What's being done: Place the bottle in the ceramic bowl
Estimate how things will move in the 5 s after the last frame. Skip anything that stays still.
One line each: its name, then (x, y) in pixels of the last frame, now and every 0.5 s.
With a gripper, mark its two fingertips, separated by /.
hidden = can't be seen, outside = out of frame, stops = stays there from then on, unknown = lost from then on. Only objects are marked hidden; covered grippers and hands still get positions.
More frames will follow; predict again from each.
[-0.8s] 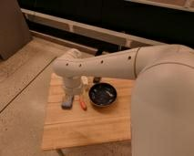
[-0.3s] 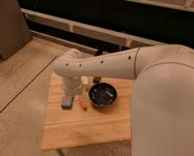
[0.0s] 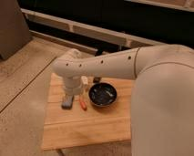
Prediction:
robot's right gripper: (68, 103)/(87, 101) (68, 103)/(87, 101) (68, 103)/(87, 100) (67, 92)/(85, 88) (66, 91)/(85, 87) (76, 82)/(93, 77) (83, 76)/(99, 72) (84, 71)/(99, 69) (83, 71)/(98, 69) (74, 78)/(87, 74) (76, 76)/(89, 72)

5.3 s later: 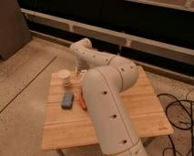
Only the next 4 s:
small white bottle: (84, 83) (85, 82) (85, 80) (83, 74) (81, 70) (89, 80) (96, 89) (96, 92) (97, 91)
robot's right gripper: (77, 77)/(90, 74) (78, 79)/(89, 78) (84, 78)/(86, 78) (83, 68)/(84, 68) (79, 66)/(80, 66) (92, 78)/(94, 78) (99, 85)/(101, 85) (96, 87)/(98, 87) (92, 86)/(103, 86)

